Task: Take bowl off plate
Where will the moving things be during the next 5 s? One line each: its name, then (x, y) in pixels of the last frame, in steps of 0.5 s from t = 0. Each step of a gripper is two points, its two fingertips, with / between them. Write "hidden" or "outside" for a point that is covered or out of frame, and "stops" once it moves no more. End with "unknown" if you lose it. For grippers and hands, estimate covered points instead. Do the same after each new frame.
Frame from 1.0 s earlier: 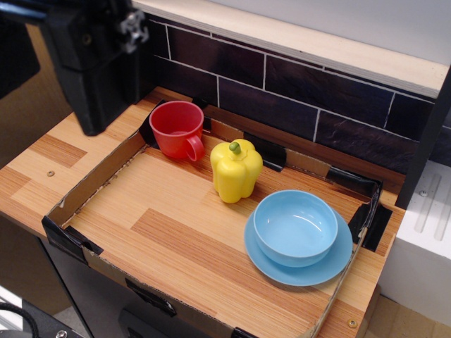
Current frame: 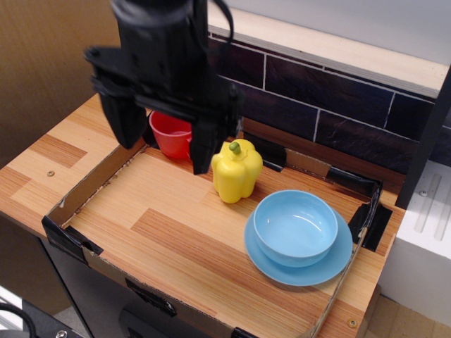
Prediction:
light blue bowl: (295, 228) (295, 228) (295, 228) (295, 228) (295, 228) (295, 228) (295, 228) (295, 228) (295, 228) (304, 236) (221, 245)
black robot gripper: (128, 147)/(200, 173) (133, 182)/(197, 208) (133, 213)/(191, 242) (133, 225)/(188, 255) (133, 225)/(188, 255) (139, 226)/(196, 253) (174, 227)/(237, 242) (210, 232)/(275, 240) (245, 246)/(278, 249) (251, 240)/(268, 242) (171, 244)/(181, 246)

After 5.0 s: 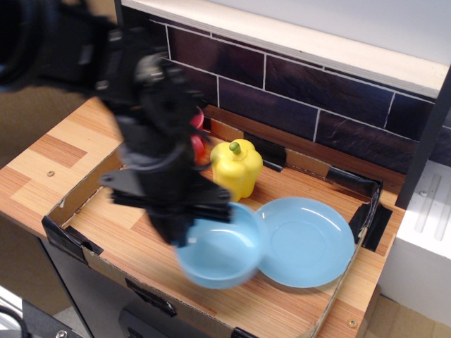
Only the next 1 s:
light blue bowl: (221, 245) (157, 213) (143, 209)
black robot gripper: (171, 244)/(181, 246) (111, 214)/(122, 216) (97, 210)/(115, 213)

